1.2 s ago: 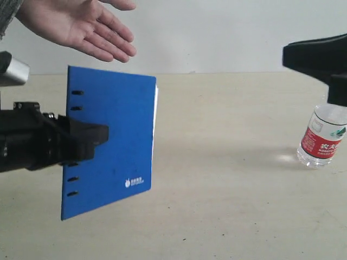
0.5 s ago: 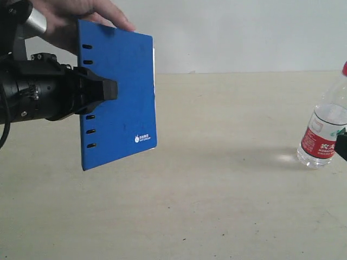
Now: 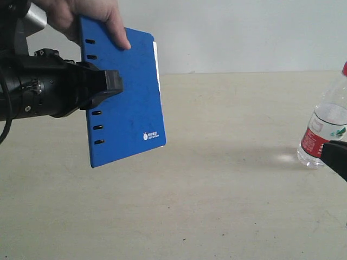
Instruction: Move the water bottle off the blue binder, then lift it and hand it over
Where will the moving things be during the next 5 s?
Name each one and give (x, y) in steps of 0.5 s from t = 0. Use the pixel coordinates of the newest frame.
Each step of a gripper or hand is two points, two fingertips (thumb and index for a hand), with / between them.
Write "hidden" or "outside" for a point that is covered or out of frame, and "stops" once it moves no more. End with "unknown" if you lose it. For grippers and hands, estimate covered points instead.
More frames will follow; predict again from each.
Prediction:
blue binder: (122, 91) (133, 55) (117, 46) (126, 43) (128, 40) (135, 43) (141, 54) (140, 53) (139, 53) (141, 53) (147, 50)
human hand: (128, 47)/(124, 39) (131, 16)/(129, 6) (116, 10)/(115, 0) (125, 4)/(124, 0) (125, 2)/(124, 0) (132, 3)/(130, 1) (138, 14)/(135, 3) (135, 13)/(132, 2) (132, 11)/(130, 1) (135, 9)/(132, 2) (140, 4)/(138, 0)
robot's left gripper: (109, 84)/(121, 82) (98, 85)/(131, 80) (42, 22)/(45, 24) (82, 105)/(84, 108) (105, 198)/(107, 201) (67, 153)/(69, 155) outside outside outside outside outside
robot's right gripper: (323, 149)/(323, 149) (323, 149)/(323, 149) (326, 148)/(326, 148) (327, 147)/(327, 147) (326, 148)/(326, 148) (322, 150)/(323, 150) (322, 151)/(322, 151) (305, 165)/(305, 165) (298, 172)/(298, 172) stops

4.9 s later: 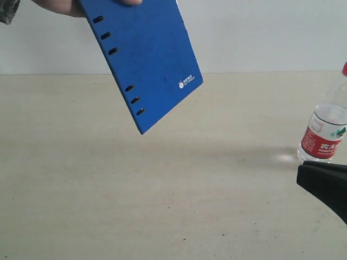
blue binder: (146, 48) (150, 55) (154, 59) (155, 61) (155, 61) (154, 59) (152, 64) (151, 67) (152, 68) stops
human hand: (140, 2)/(138, 0) (145, 11)/(141, 2) (149, 15)/(145, 4) (150, 16)/(146, 5) (150, 15)/(146, 5) (149, 14)/(145, 4) (148, 20)/(144, 9) (147, 24)/(143, 13) (148, 25)/(144, 14) stops
robot's right gripper: (298, 173)/(298, 173) (298, 173)/(298, 173) (298, 173)/(298, 173) (298, 173)/(298, 173) (298, 173)/(298, 173) (298, 173)/(298, 173) outside outside outside outside outside

